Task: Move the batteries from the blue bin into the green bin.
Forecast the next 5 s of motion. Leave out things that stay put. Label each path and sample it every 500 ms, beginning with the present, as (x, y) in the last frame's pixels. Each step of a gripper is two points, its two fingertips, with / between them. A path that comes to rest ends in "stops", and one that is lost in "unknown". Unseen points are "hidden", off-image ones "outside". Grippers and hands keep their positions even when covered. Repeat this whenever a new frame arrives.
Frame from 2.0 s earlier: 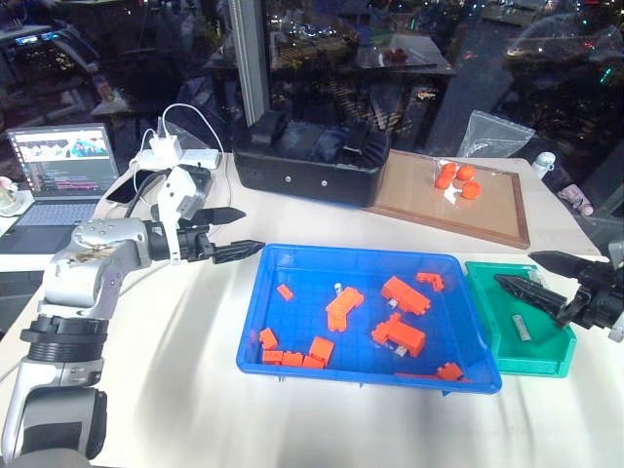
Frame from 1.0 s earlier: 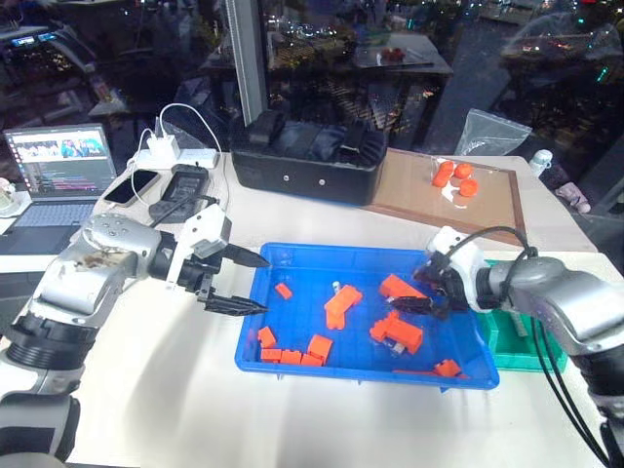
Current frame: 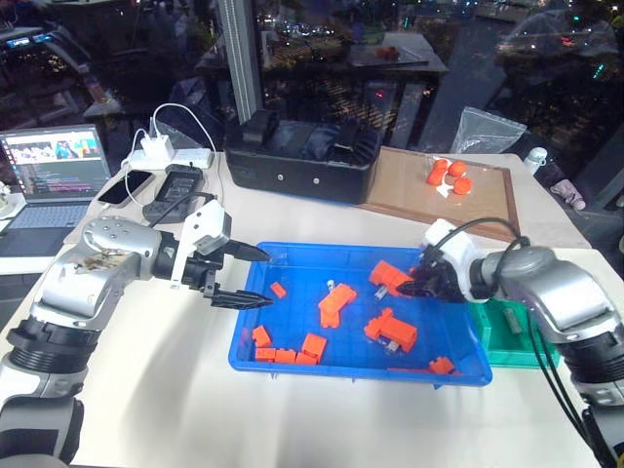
gray battery: (384, 290) (368, 279) (364, 277) (364, 278) (365, 279) (413, 275) (493, 270) (497, 299) (491, 325) (488, 335) (487, 335)
orange stepped brick assembly: (394, 279) (432, 327) (426, 354) (408, 348) stops
orange T-shaped brick assembly: (392, 330) (390, 329) (390, 327) (386, 320) (388, 321) (388, 320) (387, 320) (388, 320) (390, 321) (393, 313) (399, 293)
left gripper: (270, 257)/(274, 302) (272, 254)/(276, 297) (272, 254)/(277, 297) (273, 257)/(276, 301) (273, 257)/(277, 301) (281, 254)/(285, 298) (297, 249)/(299, 293) (298, 250)/(299, 293) (292, 250)/(294, 293) stops
right gripper: (410, 273)/(396, 289) (447, 315)/(440, 336) (436, 321)/(437, 357) (393, 257)/(389, 295) (368, 266)/(364, 299) (413, 270)/(410, 291) (500, 269)/(495, 282) (479, 286)/(469, 302) (427, 292)/(411, 318) (408, 292)/(390, 321) (412, 280)/(398, 301)

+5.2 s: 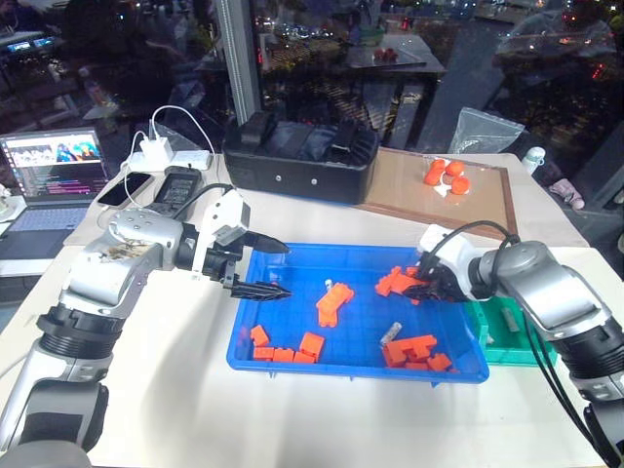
gray battery: (391, 333) (390, 333) (391, 333) (391, 316) (428, 294) (483, 293) (487, 306) hidden hidden (493, 309) hidden
orange rectangular brick: (335, 297) (335, 297) (335, 297) (336, 298) (336, 298) (333, 297) (331, 297) (331, 297) (331, 297) (356, 283) (369, 276)
left gripper: (290, 251)/(292, 294) (289, 250)/(292, 294) (289, 249)/(292, 293) (287, 249)/(291, 293) (295, 240)/(300, 285) (304, 228)/(308, 272) (292, 231)/(298, 274) (284, 237)/(291, 280) (277, 244)/(285, 287) stops
right gripper: (414, 275)/(402, 292) (403, 286)/(395, 314) (392, 304)/(392, 336) (393, 303)/(389, 322) (434, 288)/(429, 299) (480, 258)/(468, 279) (443, 232)/(426, 270) (388, 255)/(378, 291) (332, 278)/(331, 312) (365, 270)/(360, 295) (366, 265)/(361, 292)

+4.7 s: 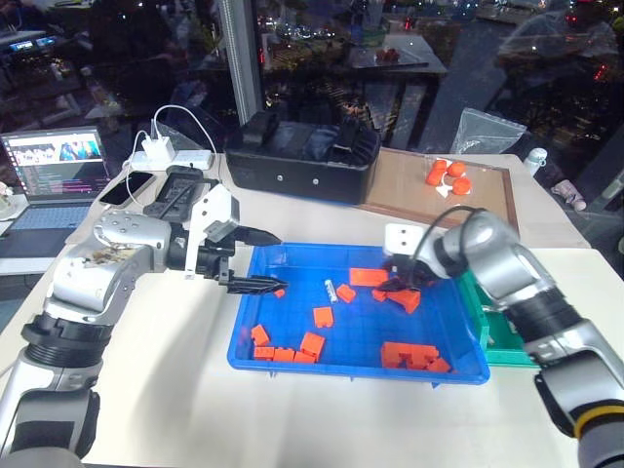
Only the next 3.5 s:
gray battery: (331, 291) (329, 291) (328, 291) (356, 273) (394, 251) (452, 276) (480, 310) (498, 331)
left gripper: (282, 241)/(289, 285) (279, 242)/(286, 286) (276, 244)/(283, 288) (277, 243)/(283, 286) (280, 241)/(285, 284) (279, 231)/(288, 273) (269, 217)/(283, 257) (254, 205)/(276, 240)
right gripper: (381, 265)/(375, 289) (355, 265)/(351, 294) (330, 265)/(327, 300) (353, 255)/(349, 285) (386, 239)/(381, 265) (456, 232)/(440, 257) (501, 215)/(477, 242) (530, 211)/(499, 233)

